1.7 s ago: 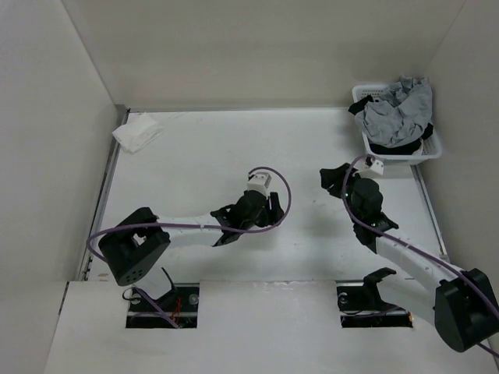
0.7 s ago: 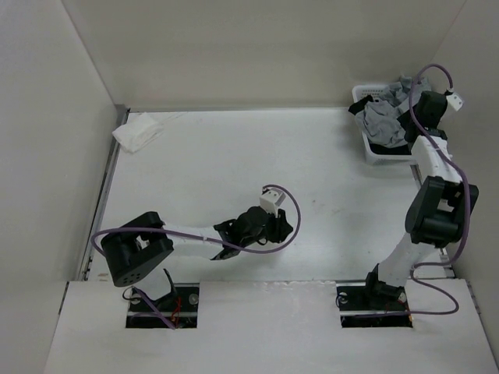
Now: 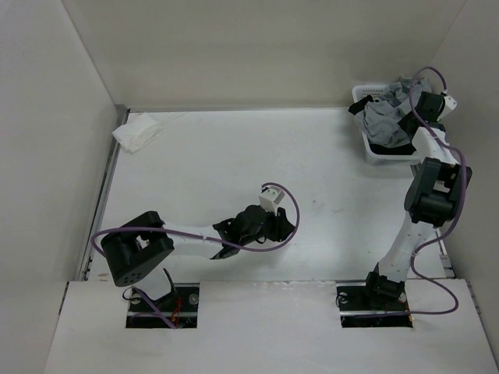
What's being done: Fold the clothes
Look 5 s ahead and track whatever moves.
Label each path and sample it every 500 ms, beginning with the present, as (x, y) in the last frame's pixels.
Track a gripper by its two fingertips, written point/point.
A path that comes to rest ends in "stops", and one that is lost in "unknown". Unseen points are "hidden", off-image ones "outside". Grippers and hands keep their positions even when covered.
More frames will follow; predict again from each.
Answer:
grey tank top: (392, 122) (376, 128) (360, 134) (319, 162) (278, 190) (275, 192) (275, 192) (271, 192) (258, 192) (256, 194) (254, 195)
robot's left gripper: (289, 224)/(295, 227) (289, 223)/(295, 226) (271, 210)/(277, 211) (213, 185)/(218, 183) (202, 206)/(207, 204) (211, 224)/(217, 222) (207, 232)/(213, 230) (210, 230)/(212, 230) (176, 204)/(178, 202) (186, 208)/(188, 207) (188, 208)/(190, 207)
robot's right gripper: (407, 125)/(412, 130) (408, 124)/(408, 124) (378, 71)/(378, 71) (291, 120)/(291, 120) (282, 138)/(287, 140) (287, 204)/(287, 204) (296, 205)/(299, 205) (296, 207)/(301, 208) (308, 224)/(316, 226) (299, 256)/(307, 258) (290, 263)/(294, 265)

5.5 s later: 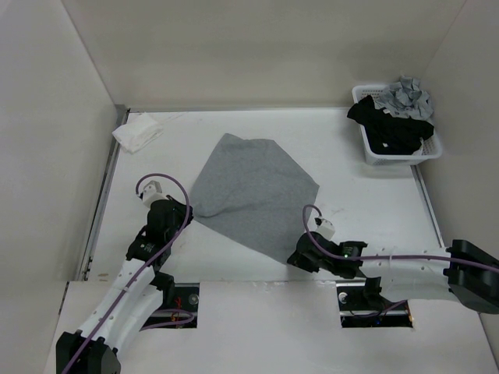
grey tank top: (254, 195) (254, 186) (250, 178) (231, 172) (246, 139) (250, 77) (254, 177) (253, 205) (256, 190) (260, 179) (263, 169)
robot's left gripper: (188, 208)/(190, 206) (188, 205)/(189, 204) (127, 131)/(128, 130) (111, 79)/(112, 77) (149, 69)/(150, 67) (126, 40)/(128, 38) (168, 180)/(170, 179) (174, 207)/(176, 205) (204, 125)/(205, 124) (198, 137)/(205, 131) (191, 190)/(198, 183)
robot's right gripper: (289, 261)/(291, 262) (294, 247)/(294, 247) (374, 137)/(374, 137) (376, 68)/(376, 68) (319, 37)/(319, 37) (364, 28)/(364, 28) (314, 216)/(314, 216) (308, 252)/(308, 252) (330, 162)/(330, 162) (321, 137)/(326, 140) (299, 195)/(299, 195)

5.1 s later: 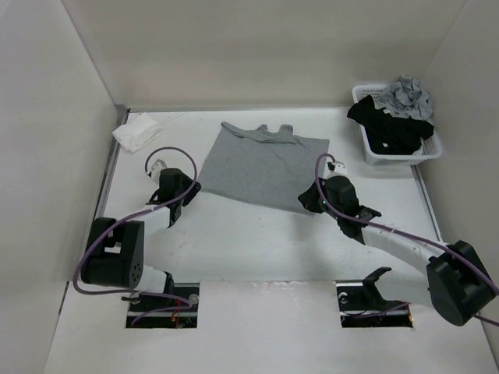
grey tank top: (264, 168) (260, 170) (256, 173) (255, 173) (254, 178) (252, 198) (250, 213) (247, 195) (247, 200) (249, 208) (251, 209)
robot's left gripper: (191, 191)/(198, 184) (196, 186)/(197, 184) (186, 200)/(187, 198) (187, 200)/(188, 199) (189, 195)/(190, 193) (150, 153)/(151, 152) (172, 161)/(174, 159) (183, 148)/(184, 146) (173, 176)/(174, 175) (176, 207)/(177, 204) (183, 206)/(186, 202)
robot's right gripper: (299, 197)/(300, 197) (308, 215)/(315, 218) (308, 217)/(314, 222) (309, 211)/(312, 214) (313, 206)/(313, 206) (352, 171)/(352, 171) (324, 157)/(324, 157) (304, 143)/(304, 143) (317, 179)/(317, 179) (320, 213)/(320, 213) (317, 216)/(324, 221)

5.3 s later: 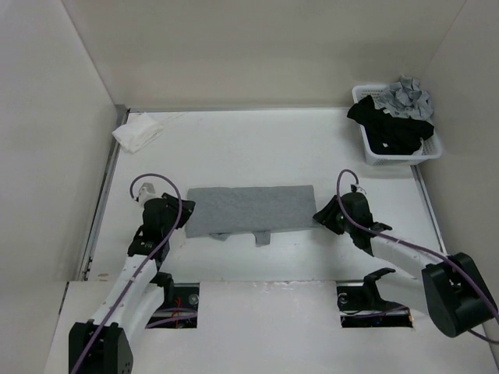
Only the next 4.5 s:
grey tank top: (252, 210) (252, 210) (265, 210) (250, 214) (246, 213) stops
robot's left gripper: (189, 206)/(192, 202) (205, 193)/(209, 190) (223, 196)/(227, 193) (191, 186)/(194, 183) (191, 191)/(196, 187) (222, 212)/(225, 209) (220, 227)/(223, 225) (213, 213)/(218, 210) (185, 200)/(196, 194) (178, 207)/(188, 200)
robot's right gripper: (314, 216)/(321, 220) (315, 209)/(315, 209) (316, 181)/(316, 181) (233, 202)/(233, 202) (228, 218)/(232, 216) (234, 207)/(234, 207) (229, 199)/(229, 199) (238, 182)/(238, 182) (291, 162)/(297, 164) (305, 177)/(312, 180)

